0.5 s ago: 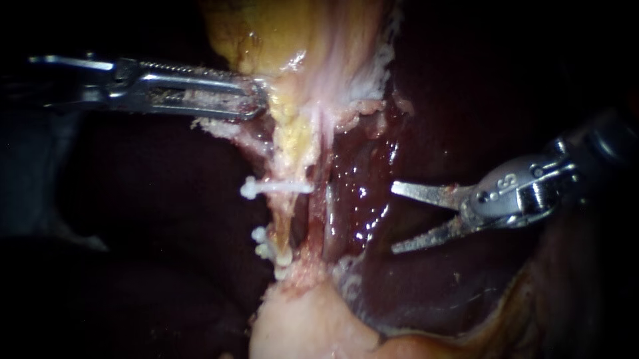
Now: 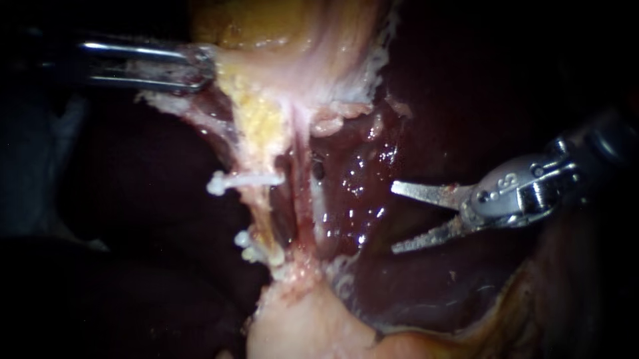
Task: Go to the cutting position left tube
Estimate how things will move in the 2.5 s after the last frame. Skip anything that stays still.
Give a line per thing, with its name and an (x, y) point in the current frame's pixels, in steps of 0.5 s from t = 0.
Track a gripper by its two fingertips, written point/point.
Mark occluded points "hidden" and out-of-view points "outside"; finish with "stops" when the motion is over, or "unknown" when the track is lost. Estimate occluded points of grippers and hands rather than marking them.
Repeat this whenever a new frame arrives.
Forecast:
yellowish duct with white clips: (259, 193) (250, 190) (250, 190) (250, 190) (244, 192) (237, 193)
left gripper: (215, 56)/(212, 82) (201, 47)/(197, 74) (201, 48)/(197, 75) (203, 48)/(199, 76) (206, 48)/(202, 76) (210, 49)/(205, 77)
right gripper: (392, 186)/(392, 249) (342, 203)/(338, 269) (275, 201)/(269, 262) (263, 186)/(265, 240) (227, 186)/(227, 239) (185, 190)/(180, 243)

